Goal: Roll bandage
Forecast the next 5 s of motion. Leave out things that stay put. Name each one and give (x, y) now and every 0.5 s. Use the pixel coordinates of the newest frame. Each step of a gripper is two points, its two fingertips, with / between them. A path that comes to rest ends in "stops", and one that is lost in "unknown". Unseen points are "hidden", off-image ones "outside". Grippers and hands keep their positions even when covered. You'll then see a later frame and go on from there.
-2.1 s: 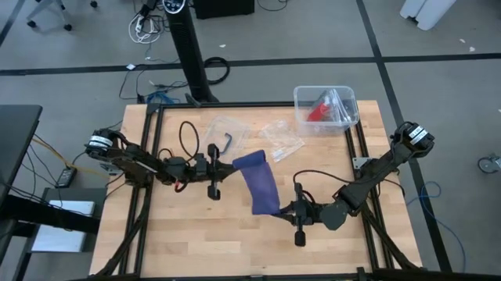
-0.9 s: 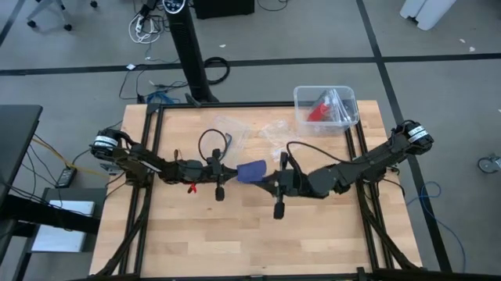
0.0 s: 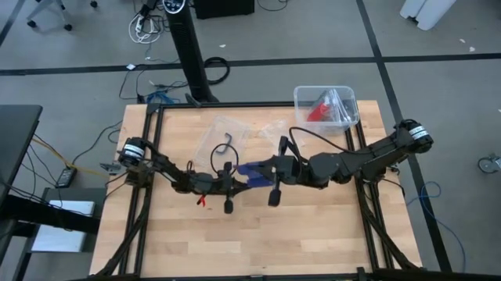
blue bandage: (256, 174) (256, 181) (256, 187) (254, 184) (250, 181) (243, 179) (243, 187) (246, 194) (250, 193) (252, 190) (254, 187)
robot's left gripper: (251, 187)/(251, 188) (254, 175)/(254, 175) (249, 168)/(249, 168) (245, 162)/(245, 162) (236, 162)/(236, 162) (225, 169)/(225, 169) (219, 184)/(219, 184) (220, 204)/(220, 204) (229, 210)/(229, 210) (239, 200)/(239, 200) (241, 186)/(241, 186)
robot's right gripper: (247, 164)/(247, 164) (243, 200)/(243, 200) (252, 226)/(252, 226) (250, 234)/(250, 234) (253, 226)/(253, 225) (259, 211)/(259, 211) (265, 191)/(265, 191) (268, 171)/(268, 171) (264, 161)/(264, 161) (258, 174)/(258, 174) (248, 197)/(248, 197)

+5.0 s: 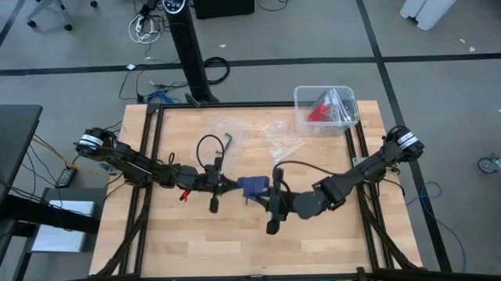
blue bandage: (254, 187) (254, 184) (255, 185) (257, 190) (257, 193) (258, 194) (258, 190) (258, 187) (258, 176) stops
robot's left gripper: (241, 186)/(241, 186) (241, 181)/(241, 181) (242, 182)/(242, 182) (242, 183)/(242, 183) (242, 183)/(242, 183) (242, 183)/(242, 183) (243, 179)/(243, 179) (243, 177)/(243, 177) (244, 174)/(244, 174) stops
robot's right gripper: (248, 197)/(248, 197) (258, 203)/(258, 203) (256, 198)/(256, 194) (259, 212)/(260, 204) (259, 217)/(262, 203) (262, 221)/(263, 205) (263, 219)/(262, 204) (263, 210)/(263, 197) (265, 201)/(265, 190) (266, 207)/(268, 193) (273, 213)/(279, 200)

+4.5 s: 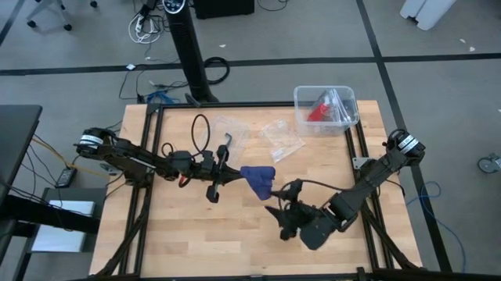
blue bandage: (258, 180) (258, 177) (255, 170) (252, 169) (251, 169) (250, 169) (248, 168) (246, 167) (241, 181) (242, 186) (243, 192)
robot's left gripper: (244, 175)/(244, 175) (243, 173)/(243, 173) (239, 167)/(239, 167) (236, 167)/(236, 167) (236, 167)/(236, 167) (236, 167)/(236, 167) (235, 167)/(235, 167) (229, 164)/(229, 164) (225, 184)/(225, 184) (223, 199)/(223, 199) (224, 198)/(224, 198)
robot's right gripper: (266, 207)/(268, 193) (273, 213)/(279, 200) (254, 199)/(261, 187) (246, 190)/(255, 179) (248, 188)/(254, 180) (251, 183)/(251, 183) (257, 181)/(257, 181) (261, 188)/(261, 188) (254, 172)/(254, 172) (256, 169)/(258, 167) (261, 179)/(269, 173)

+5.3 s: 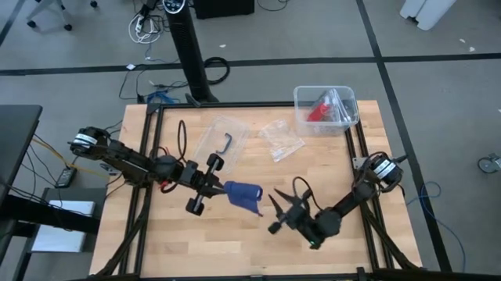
blue bandage: (243, 195) (247, 184) (246, 184) (241, 185) (242, 193) (245, 198) (246, 203) (246, 207) (242, 205) (237, 201) (236, 198)
robot's left gripper: (228, 192)/(228, 193) (232, 182)/(232, 182) (232, 182)/(232, 182) (224, 186)/(224, 186) (223, 197)/(223, 197) (227, 200)/(227, 200) (228, 207)/(228, 207) (227, 210)/(227, 210) (222, 209)/(222, 209) (221, 200)/(221, 200) (220, 195)/(220, 195)
robot's right gripper: (269, 194)/(274, 189) (262, 209)/(270, 198) (256, 200)/(262, 193) (258, 186)/(258, 186) (256, 181)/(256, 181) (256, 184)/(256, 184) (255, 185)/(257, 183) (260, 188)/(267, 182) (259, 191)/(267, 184) (255, 195)/(262, 187) (255, 203)/(262, 195)

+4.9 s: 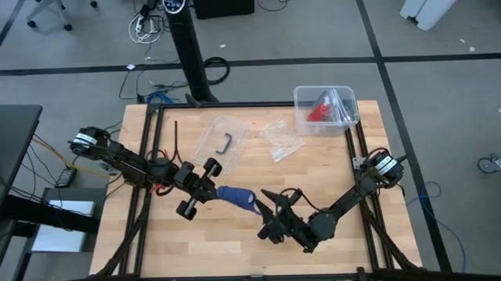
blue bandage: (236, 198) (234, 196) (233, 202) (234, 206) (236, 210) (237, 214) (240, 214) (244, 213) (245, 213) (244, 213) (246, 208)
robot's left gripper: (221, 197)/(221, 197) (219, 195)/(219, 195) (216, 200)/(216, 200) (215, 202)/(215, 202) (210, 212)/(210, 212) (218, 219)/(218, 219) (223, 221)/(223, 221) (225, 218)/(225, 218) (230, 206)/(230, 206) (224, 203)/(224, 203) (230, 210)/(230, 210)
robot's right gripper: (255, 199)/(262, 191) (253, 213)/(259, 204) (242, 217)/(245, 206) (246, 204)/(246, 204) (249, 193)/(249, 192) (246, 191)/(246, 191) (241, 198)/(241, 198) (264, 203)/(264, 202) (269, 216)/(272, 213) (265, 211)/(268, 208) (264, 204)/(266, 201)

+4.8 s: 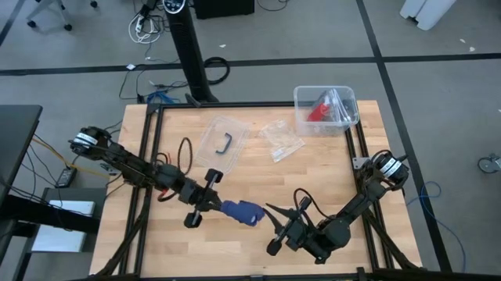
blue bandage: (243, 212) (251, 201) (239, 175) (227, 158) (221, 151) (215, 150) (220, 168) (221, 167) (222, 167) (221, 165) (221, 162)
robot's left gripper: (225, 210)/(225, 211) (235, 204)/(235, 204) (231, 190)/(231, 190) (212, 162)/(212, 162) (208, 160)/(208, 160) (201, 156)/(201, 156) (206, 171)/(206, 171) (207, 170)/(207, 170) stops
robot's right gripper: (263, 207)/(266, 204) (267, 200)/(269, 198) (261, 195)/(262, 193) (247, 163)/(247, 163) (231, 187)/(231, 187) (236, 190)/(237, 188) (238, 178)/(238, 172) (234, 169)/(235, 164) (233, 171)/(233, 166) (233, 173)/(233, 166) (232, 165)/(232, 163)

